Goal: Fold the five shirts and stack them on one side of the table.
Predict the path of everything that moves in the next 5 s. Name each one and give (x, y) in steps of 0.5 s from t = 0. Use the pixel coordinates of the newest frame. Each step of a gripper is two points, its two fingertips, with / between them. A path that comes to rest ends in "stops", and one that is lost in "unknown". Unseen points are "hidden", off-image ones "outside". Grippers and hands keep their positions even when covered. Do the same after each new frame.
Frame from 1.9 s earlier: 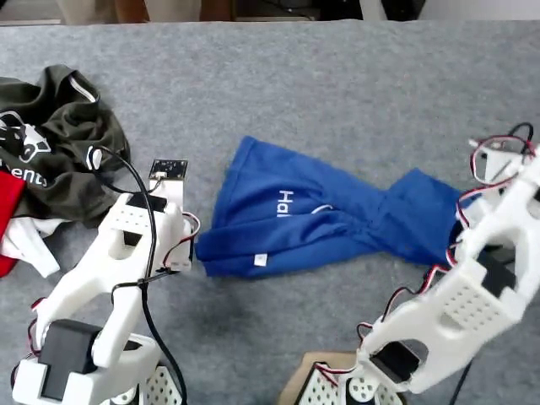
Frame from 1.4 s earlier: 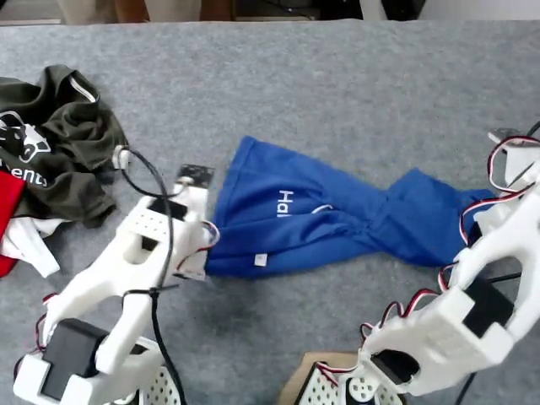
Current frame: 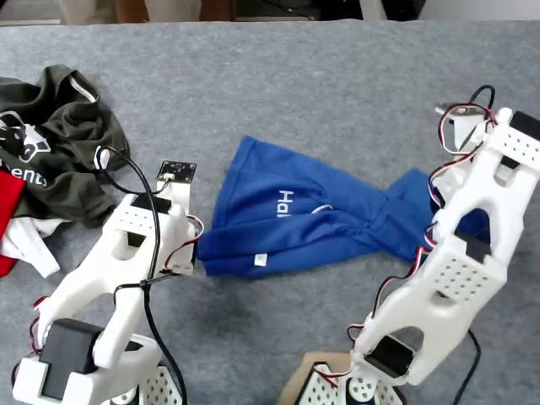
left gripper: (196, 251)/(186, 248) (196, 251)/(186, 248) (196, 251)/(186, 248) (196, 251)/(186, 248) (200, 249)/(192, 247) (206, 236)/(199, 236) (215, 234)/(204, 232) (224, 235)/(208, 232) (230, 240)/(209, 235) (226, 239)/(207, 235) (223, 240)/(210, 237)
right gripper: (439, 204)/(456, 214) (436, 207)/(454, 217) (437, 209)/(452, 218) (445, 202)/(452, 208) (463, 183)/(469, 188) (467, 179)/(472, 184) (466, 179)/(471, 184) stops

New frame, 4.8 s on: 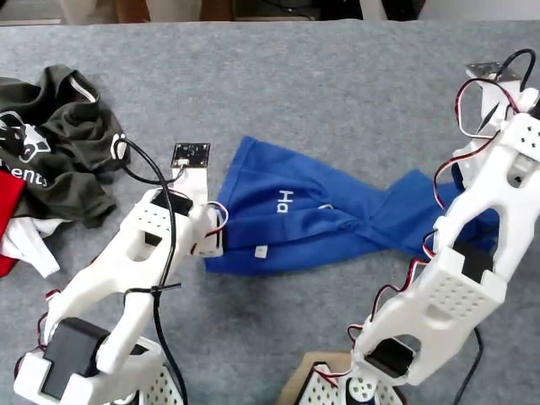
blue T-shirt with white print: (343, 213) (343, 213) (345, 205) (354, 179) (354, 145) (312, 226) (346, 190) (308, 165) (301, 153) (302, 171) (306, 196)
left gripper: (223, 238)/(205, 235) (221, 239)/(213, 237) (218, 212)/(212, 210) (202, 148)/(195, 148) (96, 66)/(87, 70) (4, 147)/(0, 154) (81, 132)/(73, 136) (128, 86)/(121, 85) (157, 55)/(150, 54) (177, 76)/(171, 75) (193, 122)/(186, 120)
right gripper: (462, 181)/(467, 186) (462, 181)/(467, 186) (468, 169)/(474, 174) (490, 141)/(497, 146) (531, 137)/(538, 141) outside outside (450, 63)/(458, 66) (428, 36)/(436, 38) (414, 62)/(422, 64) (414, 107)/(421, 109)

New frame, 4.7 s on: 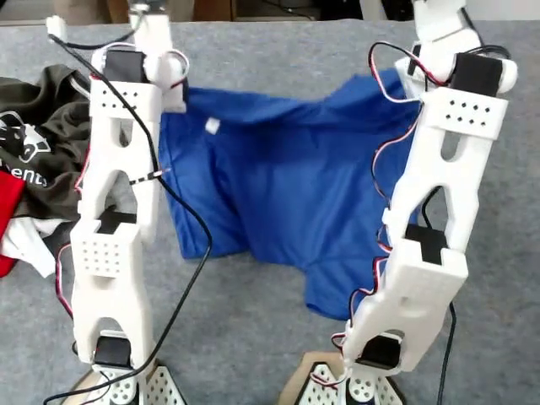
blue T-shirt with white print: (304, 184) (308, 204) (307, 213) (304, 216) (302, 218) (300, 220) (299, 221) (299, 221) (300, 219) (303, 214) (306, 209)
left gripper: (183, 94)/(176, 94) (199, 140)/(192, 138) (187, 210)/(181, 207) (175, 233)/(169, 230) (178, 241)/(165, 235) (180, 249)/(160, 239) (179, 215)/(154, 207) (190, 173)/(162, 170) (207, 191)/(184, 186) (212, 199)/(191, 193) (217, 207)/(199, 201)
right gripper: (408, 84)/(415, 86) (418, 122)/(424, 125) (413, 187)/(419, 190) (408, 260)/(414, 262) (405, 275)/(415, 276) (401, 291)/(416, 290) (403, 267)/(419, 265) (402, 212)/(418, 210) (404, 190)/(419, 188) (412, 177)/(426, 176) (420, 164)/(433, 164)

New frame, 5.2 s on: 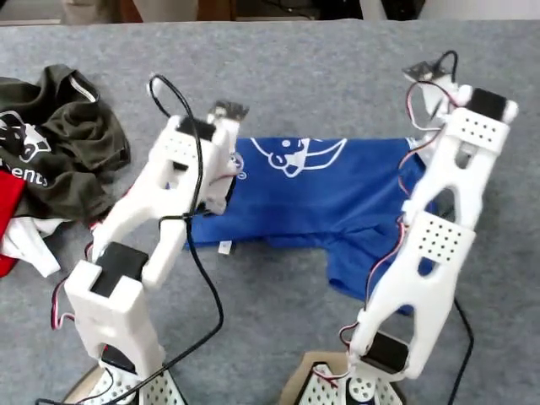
left gripper: (219, 210)/(202, 204) (211, 223)/(194, 217) (203, 236)/(186, 229) (201, 239)/(184, 232) (201, 239)/(184, 232) (200, 239)/(183, 232) (196, 227)/(178, 220) (188, 185)/(167, 180) (190, 188)/(173, 183) (192, 188)/(178, 184) (191, 176)/(177, 174)
right gripper: (424, 159)/(436, 159) (408, 195)/(421, 194) (392, 232)/(405, 230) (376, 253)/(388, 251) (360, 270)/(372, 269) (351, 284)/(362, 282) (368, 274)/(379, 272) (386, 234)/(397, 232) (400, 208)/(411, 206) (412, 185)/(423, 184) (413, 175)/(424, 174)

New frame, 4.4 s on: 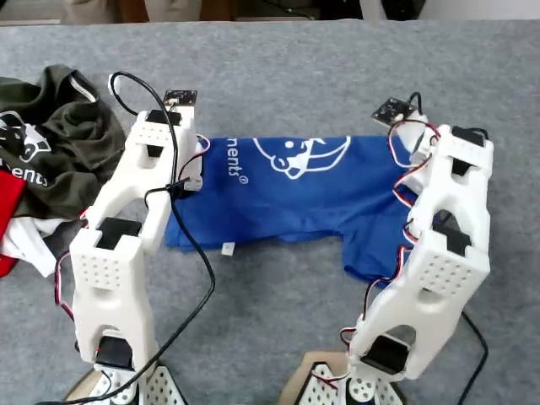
left gripper: (192, 190)/(178, 186) (191, 178)/(177, 176) (191, 167)/(176, 166) (190, 155)/(176, 154) (194, 139)/(177, 138) (197, 124)/(178, 121) (187, 168)/(169, 164) (153, 206)/(133, 200) (146, 236)/(126, 231) (146, 243)/(127, 238) (146, 243)/(127, 238)
right gripper: (412, 187)/(423, 186) (413, 177)/(424, 176) (414, 167)/(425, 166) (421, 159)/(432, 157) (449, 154)/(460, 153) (477, 149)/(488, 149) (458, 197)/(469, 196) (422, 258)/(433, 255) (409, 279)/(419, 271) (398, 293)/(406, 277) (393, 297)/(401, 278)

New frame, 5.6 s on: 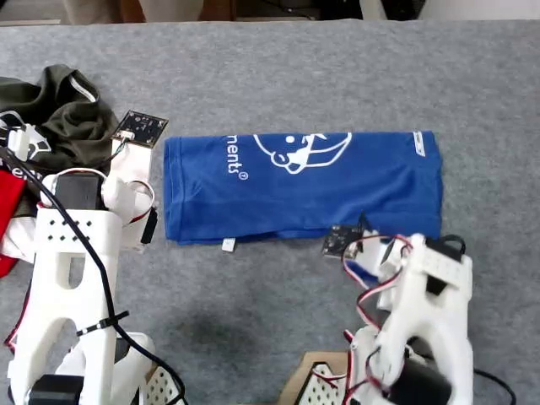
blue T-shirt with white print: (310, 196) (310, 196) (310, 195) (307, 189) (302, 183) (300, 182) stops
left gripper: (146, 243)/(127, 238) (146, 243)/(127, 238) (146, 243)/(127, 238) (146, 243)/(127, 238) (146, 243)/(127, 238) (146, 243)/(127, 238) (146, 243)/(127, 238) (173, 215)/(134, 219) (192, 182)/(155, 185) (194, 189)/(162, 189) (185, 187)/(172, 186)
right gripper: (391, 293)/(399, 268) (392, 283)/(399, 264) (395, 272)/(399, 265) (400, 224)/(402, 218) (392, 176)/(395, 169) (380, 161)/(382, 154) (384, 159)/(388, 135) (401, 166)/(415, 152) (406, 165)/(420, 153) stops

